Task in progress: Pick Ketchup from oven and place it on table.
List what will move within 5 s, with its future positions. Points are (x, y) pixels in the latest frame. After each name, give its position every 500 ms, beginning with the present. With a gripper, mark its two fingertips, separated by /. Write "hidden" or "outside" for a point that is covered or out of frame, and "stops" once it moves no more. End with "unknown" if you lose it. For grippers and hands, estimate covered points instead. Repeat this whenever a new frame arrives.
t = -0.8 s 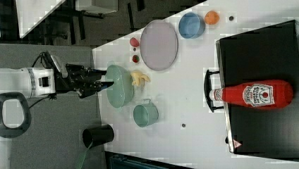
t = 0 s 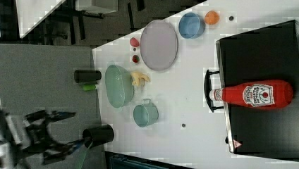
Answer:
red ketchup bottle: (255, 95) (255, 95) (255, 95) (252, 95) (243, 94) (233, 93) (190, 91) (143, 89) (132, 87) (160, 85) (170, 91)
black two-finger gripper: (76, 113)/(89, 138) (156, 88)/(167, 118) (210, 84)/(217, 117) (240, 86)/(244, 119) (236, 83)/(240, 112) (231, 81)/(236, 105) (188, 80)/(195, 99) (140, 80)/(150, 94) (129, 80)/(139, 91) (158, 79)/(166, 91) (157, 75)/(167, 88)

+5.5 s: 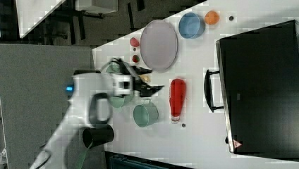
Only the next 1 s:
black two-finger gripper: (153, 70)/(164, 86) (112, 61)/(125, 77) (100, 70)/(113, 89)

